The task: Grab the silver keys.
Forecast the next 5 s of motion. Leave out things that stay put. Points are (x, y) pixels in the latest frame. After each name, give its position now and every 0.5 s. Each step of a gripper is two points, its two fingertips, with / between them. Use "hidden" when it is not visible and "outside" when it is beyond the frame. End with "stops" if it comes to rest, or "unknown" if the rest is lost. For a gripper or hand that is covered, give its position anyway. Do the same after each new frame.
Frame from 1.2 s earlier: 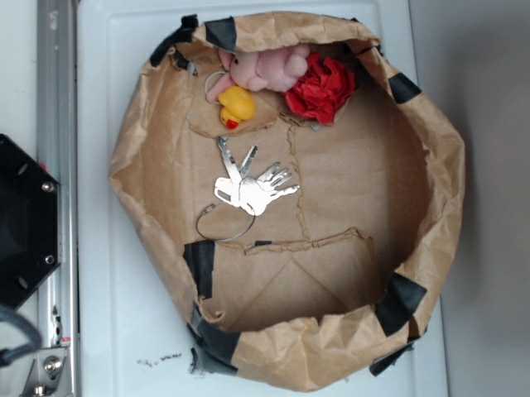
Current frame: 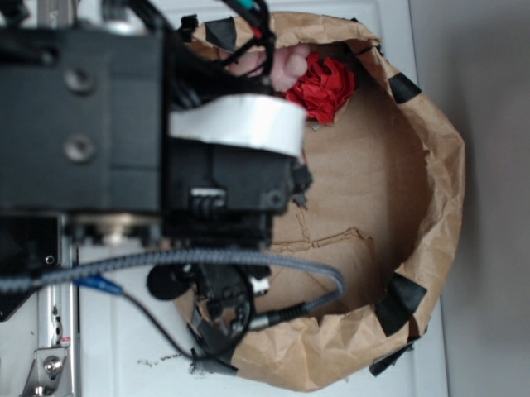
black robot gripper: (224, 124)/(224, 219) (215, 131)/(214, 219) (206, 137)/(205, 220) (197, 146)/(195, 224) (190, 165)/(185, 241) (219, 158)/(219, 228) (236, 160)/(235, 227) (244, 164)/(242, 227) (243, 169)/(241, 224) (239, 179)/(238, 218) (235, 190)/(234, 211)

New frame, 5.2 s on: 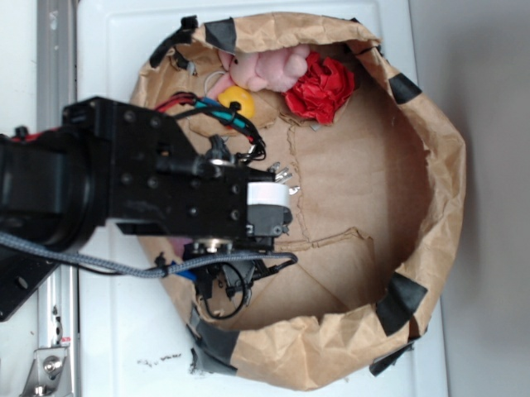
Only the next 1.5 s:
silver keys on a wire ring: (248, 190) hidden (272, 185) (272, 187)
black robot gripper: (234, 194)/(233, 208) (249, 178)/(248, 192) (265, 168)/(264, 180) (272, 163)/(270, 174)

